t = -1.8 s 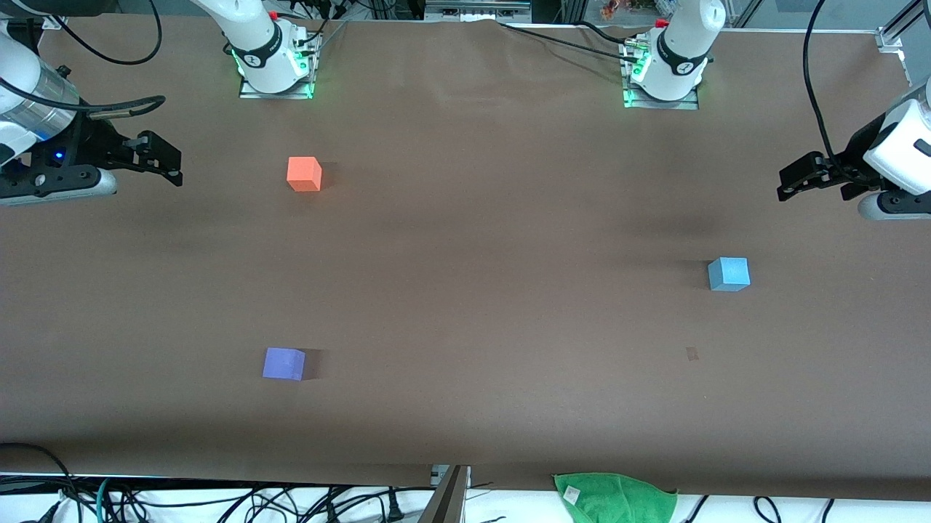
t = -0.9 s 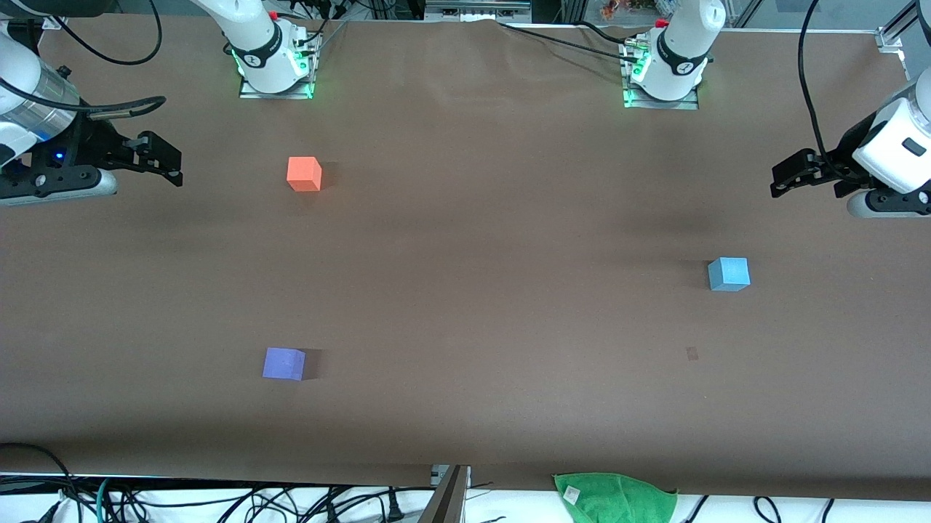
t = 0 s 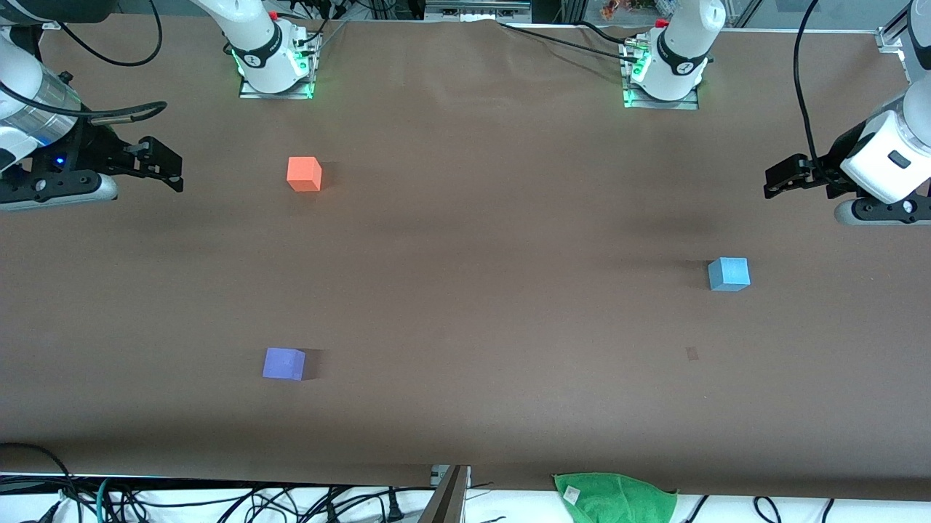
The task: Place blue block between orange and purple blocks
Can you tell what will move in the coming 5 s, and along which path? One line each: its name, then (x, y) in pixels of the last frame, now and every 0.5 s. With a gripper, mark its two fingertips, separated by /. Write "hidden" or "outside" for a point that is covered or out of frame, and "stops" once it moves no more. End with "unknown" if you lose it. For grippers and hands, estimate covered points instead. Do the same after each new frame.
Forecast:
light blue block: (729, 273) (729, 273) (729, 273) (729, 273) (729, 273) (729, 273) (729, 273) (728, 273) (725, 274) (689, 264) hidden
robot's left gripper: (767, 192)/(824, 192) (770, 200)/(826, 198) (770, 235)/(822, 233) (734, 283)/(779, 286) (725, 267)/(766, 270) (714, 264)/(753, 267) (702, 279)/(738, 283) (703, 273)/(740, 277) (709, 273)/(732, 276) (684, 261)/(709, 268) (568, 238)/(593, 246)

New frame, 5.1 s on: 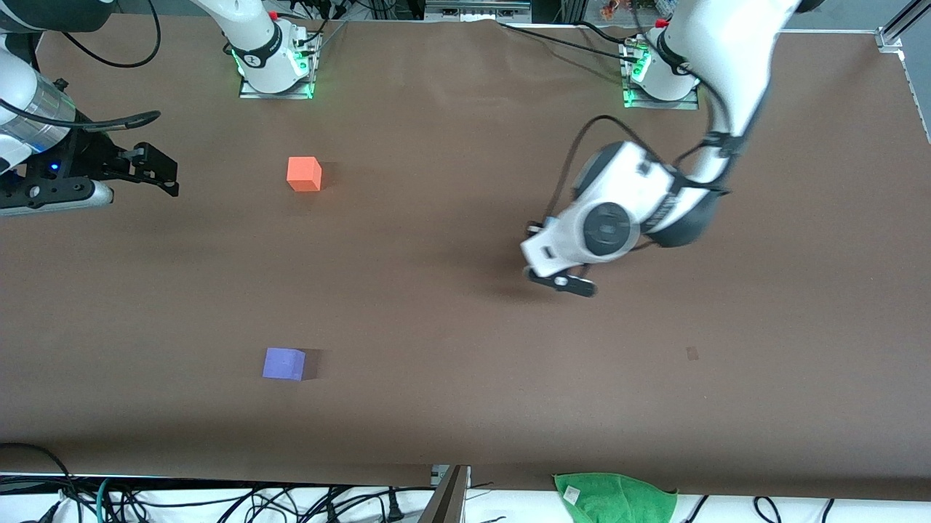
robot's left gripper: (544, 235)/(569, 243) (459, 230)/(482, 233) (456, 237)/(487, 238) (463, 228)/(505, 229) (594, 218)/(647, 214) (724, 220)/(781, 227) (760, 220)/(816, 224) (760, 197)/(816, 200) stops
robot's right gripper: (117, 198)/(175, 192) (116, 202)/(175, 196) (134, 212)/(191, 205) (174, 223)/(228, 213) (239, 227)/(288, 213) (375, 241)/(418, 234) (459, 240)/(499, 234) (450, 251)/(489, 244) (455, 254)/(489, 246) (456, 258)/(478, 254) (392, 278)/(416, 274)

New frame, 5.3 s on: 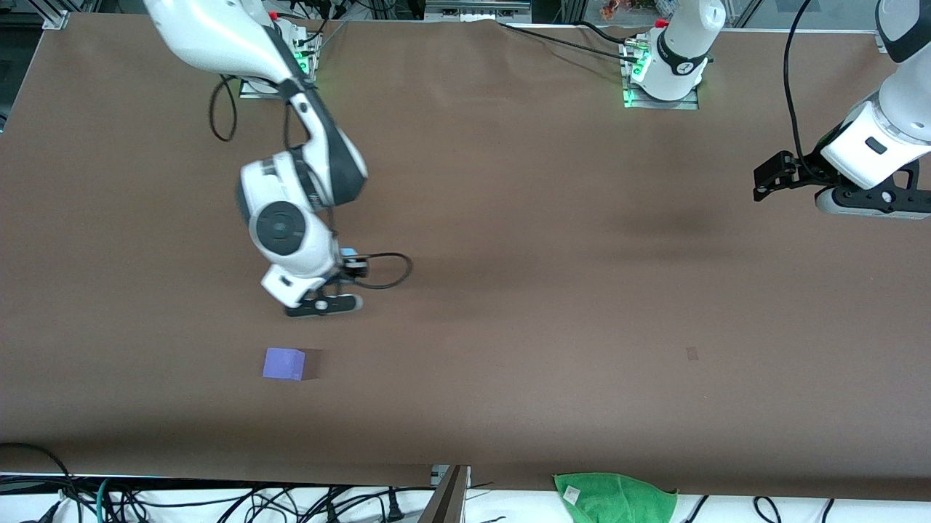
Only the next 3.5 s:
light blue block: (340, 263) (297, 258) stops
robot's right gripper: (328, 280)/(354, 277) (274, 273)/(298, 272) (283, 268)/(305, 268) (280, 268)/(311, 269) (271, 261)/(311, 261) (239, 194)/(285, 188) (191, 161)/(244, 154) (175, 167)/(229, 161)

